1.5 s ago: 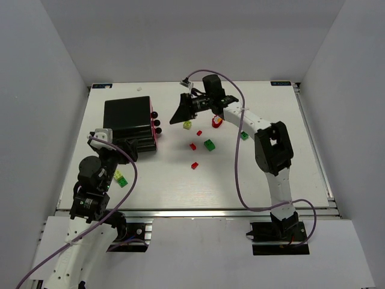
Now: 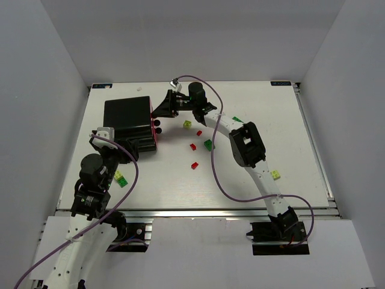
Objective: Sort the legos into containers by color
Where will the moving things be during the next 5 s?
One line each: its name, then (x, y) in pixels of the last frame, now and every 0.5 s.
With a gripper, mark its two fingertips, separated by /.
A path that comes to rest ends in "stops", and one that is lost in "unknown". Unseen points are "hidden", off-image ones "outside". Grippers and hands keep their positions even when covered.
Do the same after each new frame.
pink drawer with black knob: (131, 115) (131, 115) (141, 115) (148, 114) stops
lime square lego brick: (118, 175) (118, 175) (118, 175) (118, 175) (117, 174) (118, 176) (118, 176) hidden hidden hidden (138, 169)
long green lego brick: (122, 181) (122, 181) (122, 181) (122, 181) (122, 181) (122, 181) (122, 181) (122, 181) (122, 180) (125, 178) (140, 173)
robot's left gripper: (117, 139)/(137, 139) (118, 139)/(137, 139) (118, 139)/(137, 139) (118, 139)/(137, 139) (126, 144)/(130, 142) (125, 178)/(135, 169) (113, 181)/(128, 167) (114, 186)/(126, 174) (114, 182)/(124, 172) (116, 178)/(121, 173) (137, 171)/(143, 166)
robot's right gripper: (153, 113)/(155, 115) (153, 113)/(154, 114) (162, 109)/(163, 111) (171, 107)/(173, 110) (184, 116)/(191, 120) (213, 119)/(220, 113) (223, 140)/(227, 128) (230, 144)/(233, 131) (235, 144)/(236, 132) (237, 143)/(239, 131) (234, 154)/(233, 139)

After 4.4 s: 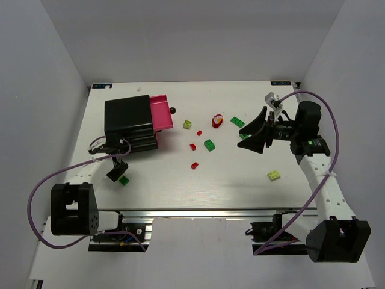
lime square lego brick: hidden (134, 171) (157, 162) (151, 144) (148, 144) (146, 145) (148, 136) (156, 116) (166, 105) (161, 105) (163, 109)
long green lego brick: (123, 179) (136, 173) (159, 169) (156, 153) (154, 151) (154, 148) (167, 143) (200, 128) (221, 121) (226, 120) (229, 121)
robot's left gripper: (116, 179)/(121, 173) (130, 172)/(136, 167) (156, 169)/(160, 167) (150, 151)/(154, 148) (147, 153)/(151, 148) (146, 154)/(150, 149) (145, 145)/(149, 141) (150, 122)/(155, 118) (163, 109)/(170, 107) (156, 106)/(163, 104) (157, 103)/(165, 101)
robot's right gripper: (237, 143)/(238, 131) (236, 150)/(236, 135) (209, 169)/(209, 160) (171, 168)/(182, 159) (150, 160)/(163, 153) (150, 156)/(154, 154) (163, 149)/(165, 148) (203, 126)/(205, 126) (218, 125)/(220, 125) (223, 124)/(225, 123) (226, 124)/(228, 124)

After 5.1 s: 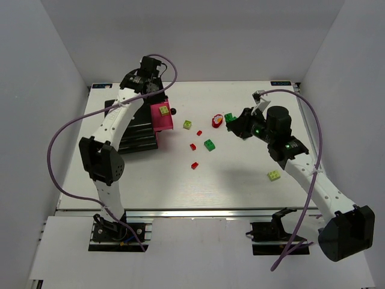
long green lego brick: (230, 121) (235, 126) (237, 136) (241, 148) (239, 150) stops
lime square lego brick: (187, 125) (187, 125) hidden hidden hidden (187, 125) (188, 125) hidden hidden (170, 114) (165, 120)
robot's left gripper: (162, 102)/(163, 102) (173, 117)/(181, 117) (195, 133)/(207, 135) (191, 129)/(205, 132) (187, 122)/(202, 126) (180, 121)/(194, 126) (186, 124)/(192, 126) (199, 113)/(206, 115) (174, 95)/(182, 96) (164, 111)/(171, 112) (157, 113)/(171, 115)
robot's right gripper: (227, 124)/(229, 123) (234, 133)/(236, 132) (238, 142)/(239, 141) (239, 150)/(244, 147) (239, 145)/(248, 140) (243, 136)/(252, 129) (247, 135)/(255, 129) (250, 133)/(250, 133) (249, 133)/(249, 133) (249, 133)/(249, 133) (246, 135)/(249, 132)

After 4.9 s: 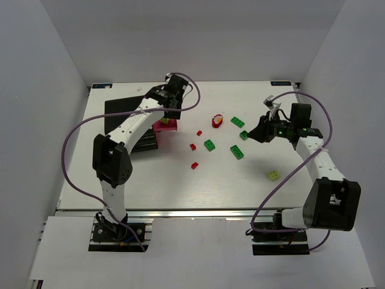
lime square lego brick: (274, 175) (274, 175) (274, 175) (273, 175) (273, 175) hidden hidden hidden (160, 114) stops
robot's left gripper: (157, 114)/(171, 116) (172, 108)/(172, 108) (167, 129)/(169, 130) (148, 123)/(166, 129) (145, 122)/(163, 128) (140, 122)/(160, 127) (127, 123)/(147, 125) (126, 123)/(146, 126) (126, 124)/(146, 126) (135, 125)/(135, 125) (134, 125)/(134, 125)
robot's right gripper: (247, 134)/(250, 132) (241, 137)/(241, 137) (252, 145)/(265, 136) (265, 172)/(278, 163) (269, 179)/(276, 174) (239, 142)/(245, 135) (178, 115)/(182, 107) (160, 108)/(164, 100) (155, 110)/(162, 100) (180, 92)/(180, 92) (184, 113)/(184, 113)

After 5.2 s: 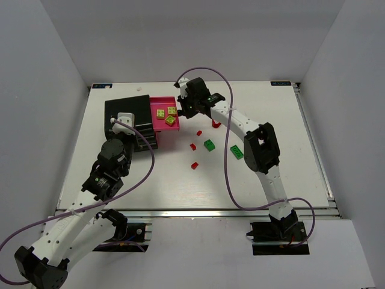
pink drawer with black knob: (156, 114) (153, 116) (142, 116) (135, 116) (133, 116) stops
lime square lego brick: (172, 111) (168, 112) (158, 113) (152, 113) (150, 113) hidden hidden hidden hidden hidden hidden
lime square lego brick: (170, 120) (166, 122) (157, 122) (151, 122) (149, 122) hidden hidden hidden hidden hidden hidden
lime square lego brick: (160, 114) (157, 115) (148, 115) hidden hidden hidden hidden hidden hidden hidden hidden
robot's right gripper: (183, 114)/(183, 114) (178, 117)/(178, 117) (169, 115)/(169, 115) (157, 115)/(157, 115) (154, 119)/(154, 119) (151, 119)/(151, 119) (155, 119)/(155, 119) (152, 123)/(152, 123) (156, 125)/(156, 125) (164, 127)/(170, 121) (160, 128)/(165, 126)

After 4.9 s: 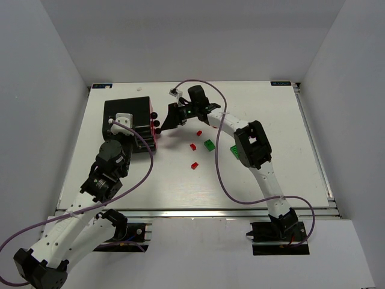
pink drawer with black knob: (135, 124) (135, 124) (135, 124) (135, 124) (136, 124) (144, 124) (156, 124) stops
robot's left gripper: (131, 125)/(133, 125) (132, 125)/(135, 125) (133, 125)/(136, 125) (134, 125)/(136, 125) (134, 125)/(136, 125) (133, 125)/(136, 125) (136, 125)/(144, 126) (182, 137)/(185, 138) (197, 165)/(211, 169) (192, 161)/(204, 166) (189, 160)/(199, 166)
robot's right gripper: (161, 129)/(166, 126) (157, 126)/(161, 125) (156, 123)/(158, 123) (155, 125)/(157, 125) (155, 126)/(156, 126) (166, 124)/(167, 124) (176, 124)/(179, 124) (199, 118)/(199, 118) (231, 127)/(238, 123) (237, 133)/(241, 129) (242, 132)/(246, 129)

